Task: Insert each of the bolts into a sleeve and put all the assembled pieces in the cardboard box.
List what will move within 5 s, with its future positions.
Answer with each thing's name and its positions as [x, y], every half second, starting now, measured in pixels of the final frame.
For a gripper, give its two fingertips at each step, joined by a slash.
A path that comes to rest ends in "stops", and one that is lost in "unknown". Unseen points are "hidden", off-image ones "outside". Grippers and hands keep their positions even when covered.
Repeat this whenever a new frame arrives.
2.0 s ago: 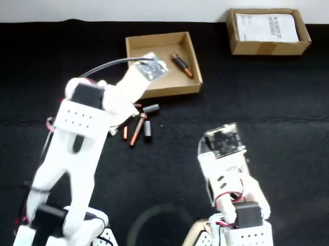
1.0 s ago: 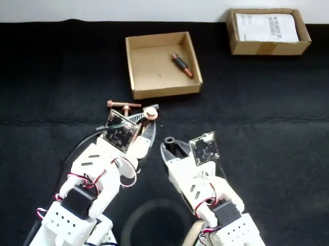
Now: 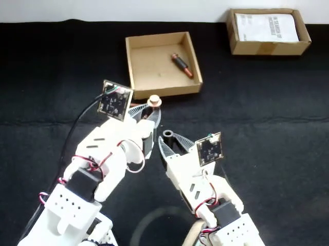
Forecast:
copper bolt: [154, 107] [165, 110] [167, 109] [169, 108] [171, 107] [167, 120] [184, 115] [198, 111] hidden hidden hidden
black sleeve: [169, 139] [169, 139] [169, 139] [169, 139] [169, 139] [169, 139] [185, 126] [198, 115] hidden hidden hidden
left gripper: [149, 105]/[159, 109] [159, 106]/[169, 111] [162, 105]/[171, 110] [164, 105]/[173, 110] [167, 104]/[176, 109] [162, 118]/[172, 122] [140, 126]/[161, 137] [116, 132]/[145, 149] [86, 139]/[111, 150] [57, 145]/[77, 151] [51, 148]/[68, 151]
right gripper: [160, 137]/[173, 134] [160, 137]/[174, 134] [160, 137]/[174, 134] [160, 137]/[174, 134] [160, 137]/[174, 134] [160, 138]/[174, 134] [176, 122]/[191, 121] [187, 107]/[202, 107] [178, 92]/[190, 89] [169, 76]/[178, 72] [165, 77]/[174, 72]

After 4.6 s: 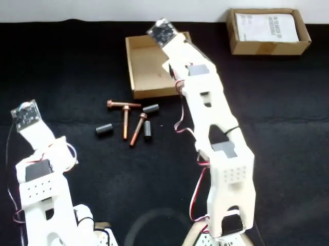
left gripper: [51, 147]/[70, 151] [51, 149]/[68, 151] [51, 151]/[65, 151] [51, 152]/[64, 152] [51, 152]/[64, 152] [52, 153]/[65, 153] [52, 153]/[65, 153] [52, 153]/[65, 153] [60, 146]/[73, 147] [70, 136]/[85, 137] [70, 140]/[85, 141]
right gripper: [168, 73]/[176, 68] [164, 78]/[174, 73] [160, 82]/[171, 78] [153, 98]/[166, 93] [144, 125]/[157, 120] [143, 132]/[156, 129] [142, 132]/[154, 130] [147, 131]/[157, 129] [158, 126]/[169, 124] [174, 119]/[185, 118] [178, 132]/[188, 130]

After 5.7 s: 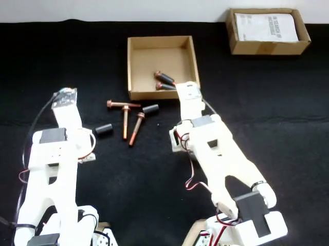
left gripper: [70, 146]/[85, 147] [66, 148]/[81, 149] [66, 147]/[81, 148] [66, 146]/[81, 146] [66, 146]/[81, 146] [69, 151]/[84, 151] [93, 138]/[108, 140] [117, 127]/[132, 130] [131, 119]/[146, 124] [136, 121]/[151, 127] [134, 122]/[148, 129]
right gripper: [183, 150]/[193, 148] [190, 159]/[200, 156] [197, 165]/[205, 159] [198, 165]/[206, 159] [197, 165]/[205, 158] [196, 160]/[205, 154] [198, 145]/[207, 140] [228, 144]/[238, 142] [240, 150]/[251, 149] stops

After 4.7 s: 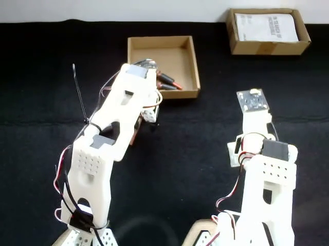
black sleeve: hidden hidden hidden hidden [210, 133] [189, 128] [168, 128] [161, 133] [162, 135] [162, 135] hidden
copper bolt: [137, 129] [135, 128] [133, 127] [133, 125] [132, 117] [129, 106] [138, 103] [153, 103] [157, 101] [157, 105] [158, 110]
left gripper: [137, 122]/[153, 129] [133, 122]/[145, 129] [130, 123]/[137, 128] [130, 123]/[136, 126] [129, 115]/[136, 117] [125, 102]/[133, 104] [134, 101]/[143, 104] [148, 103]/[158, 106] [152, 101]/[163, 104] [153, 105]/[163, 109] [154, 110]/[164, 113]
right gripper: [242, 150]/[252, 150] [242, 150]/[252, 149] [242, 149]/[252, 149] [241, 149]/[251, 149] [219, 140]/[230, 138] [182, 129]/[194, 128] [160, 129]/[173, 129] [154, 134]/[167, 133] [155, 136]/[168, 135] stops

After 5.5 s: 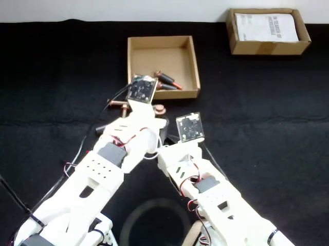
black sleeve: hidden hidden [167, 131] [166, 94] hidden hidden hidden hidden hidden hidden hidden
copper bolt: [159, 115] [162, 122] [167, 127] [165, 92] [157, 76] hidden hidden hidden hidden hidden hidden
left gripper: [155, 115]/[166, 118] [151, 121]/[166, 128] [141, 125]/[168, 140] [104, 136]/[117, 142] [67, 136]/[77, 138] [53, 139]/[61, 137] [52, 143]/[60, 141] stops
right gripper: [155, 137]/[168, 135] [156, 136]/[169, 134] [159, 131]/[173, 130] [159, 96]/[171, 93] [156, 80]/[164, 73] [158, 86]/[160, 78] [157, 89]/[159, 76] [145, 106]/[151, 92] [148, 118]/[149, 104] [151, 114]/[150, 100] [150, 113]/[149, 100]

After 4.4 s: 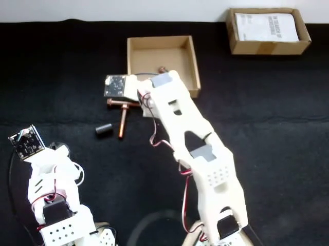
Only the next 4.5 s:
black sleeve: hidden hidden hidden hidden hidden hidden hidden [193, 105] [216, 142] hidden
left gripper: [50, 145]/[58, 142] [51, 146]/[59, 143] [51, 146]/[59, 143] [52, 146]/[60, 143] [51, 146]/[59, 143] [53, 146]/[69, 146] [66, 143]/[86, 141] [75, 128]/[102, 129] [103, 121]/[125, 126] [114, 115]/[133, 119]
right gripper: [151, 114]/[151, 100] [150, 113]/[149, 99] [152, 116]/[149, 103] [152, 114]/[150, 105] [151, 112]/[150, 103] [157, 81]/[161, 73] [162, 74]/[171, 67] [186, 113]/[199, 105] [209, 143]/[222, 138] [216, 147]/[228, 142]

